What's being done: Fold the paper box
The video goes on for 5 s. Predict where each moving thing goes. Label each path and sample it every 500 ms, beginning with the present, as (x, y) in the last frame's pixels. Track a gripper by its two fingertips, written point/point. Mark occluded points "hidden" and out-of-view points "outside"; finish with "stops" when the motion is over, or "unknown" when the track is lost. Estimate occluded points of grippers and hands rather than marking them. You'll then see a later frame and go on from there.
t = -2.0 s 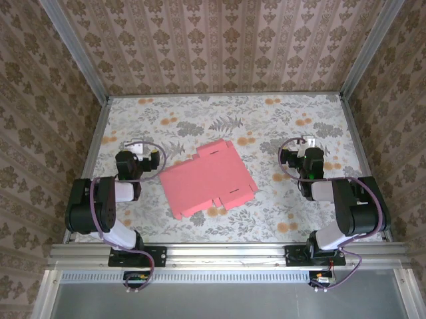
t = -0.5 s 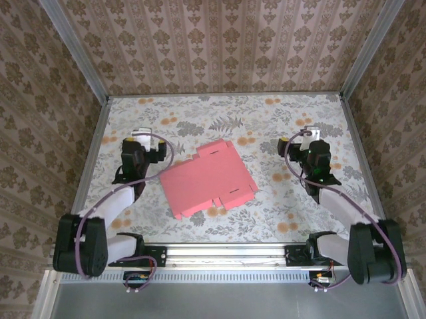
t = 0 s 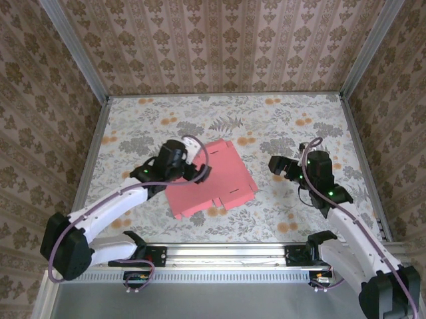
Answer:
robot's left gripper: (186, 153)/(206, 166) (218, 175)/(230, 194) (234, 186)/(241, 203) (235, 190)/(242, 201) (234, 192)/(240, 202) (232, 190)/(239, 202) (232, 189)/(239, 203) (233, 191)/(238, 201) stops
robot's right gripper: (272, 159)/(292, 164) (275, 178)/(292, 185) (278, 183)/(295, 192) stops

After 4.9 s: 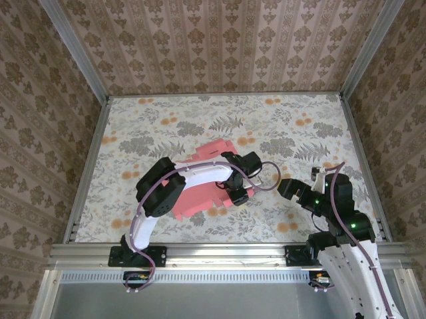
pink and white paper box: (207, 178) (208, 178) (212, 172) (246, 155) (245, 169) (243, 175) stops
robot's left gripper: (234, 192)/(239, 201) (234, 193)/(237, 198) (237, 181)/(239, 184) (253, 127)/(256, 128) (211, 140)/(214, 138) (195, 153)/(199, 148) (197, 160)/(206, 157) (196, 163)/(205, 161) (196, 160)/(203, 158) (198, 159)/(203, 158) (200, 162)/(204, 161)
robot's right gripper: (279, 184)/(295, 192) (279, 184)/(295, 192) (278, 184)/(295, 191) (287, 172)/(304, 173) (274, 162)/(289, 167) (248, 172)/(268, 176) (243, 184)/(263, 187) (242, 190)/(262, 193) (240, 195)/(261, 197) stops

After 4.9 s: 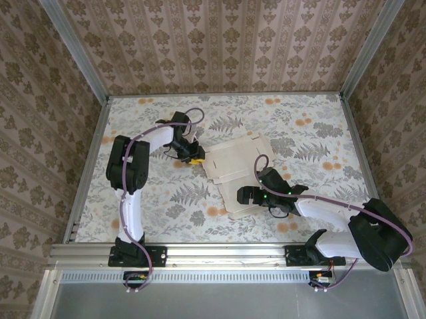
pink and white paper box: (243, 175) (242, 175) (240, 172) (237, 174) (237, 179) (237, 184) (237, 186) (236, 187) (236, 188) stops
robot's left gripper: (200, 162)/(204, 160) (203, 160)/(203, 160) (204, 149)/(204, 149) (198, 155)/(198, 155) (204, 163)/(204, 163) (205, 164)/(205, 164) (204, 167)/(204, 167) (203, 168)/(203, 168) (201, 171)/(201, 171) (202, 174)/(202, 174) (200, 179)/(200, 179)
robot's right gripper: (240, 196)/(261, 198) (239, 196)/(259, 198) (230, 194)/(249, 198) (227, 196)/(244, 201) (226, 201)/(241, 204) (220, 202)/(236, 205) (218, 200)/(233, 204) stops

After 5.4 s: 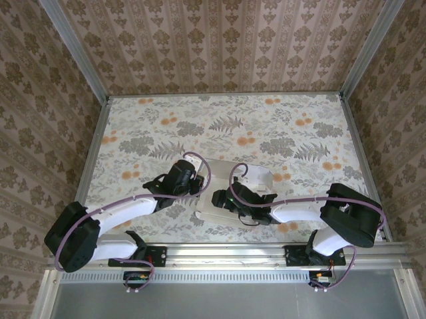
pink and white paper box: (234, 191) (235, 191) (239, 192) (242, 194) stops
robot's left gripper: (200, 178)/(200, 178) (201, 177)/(201, 177) (208, 177)/(208, 177) (216, 177)/(216, 177) stops
robot's right gripper: (215, 197)/(231, 202) (215, 190)/(228, 188) (239, 156)/(248, 154) (229, 145)/(239, 145) (217, 145)/(229, 146) (215, 152)/(229, 151) (217, 156)/(229, 155) (218, 157)/(229, 156) (222, 155)/(231, 154) stops

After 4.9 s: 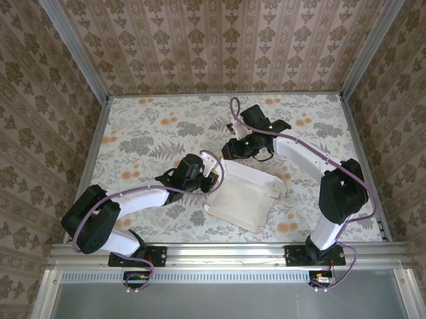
robot's right gripper: (224, 156)/(229, 156) (225, 157)/(228, 157) (223, 157)/(232, 156) (217, 150)/(228, 150) (219, 155)/(228, 154) (221, 158)/(229, 157) (221, 158)/(231, 156) (217, 153)/(228, 153) (219, 157)/(231, 156) (222, 162)/(232, 160) (225, 157)/(233, 156)

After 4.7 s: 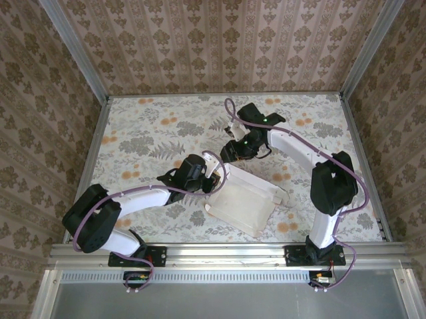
robot's right gripper: (223, 162)/(232, 160) (226, 159)/(234, 158) (228, 161)/(234, 159) (230, 160)/(233, 159) (232, 158)/(235, 157) (229, 156)/(237, 155) (222, 154)/(230, 155) (223, 159)/(231, 159) (226, 159)/(232, 159) (230, 161)/(236, 160) (236, 167)/(243, 165)

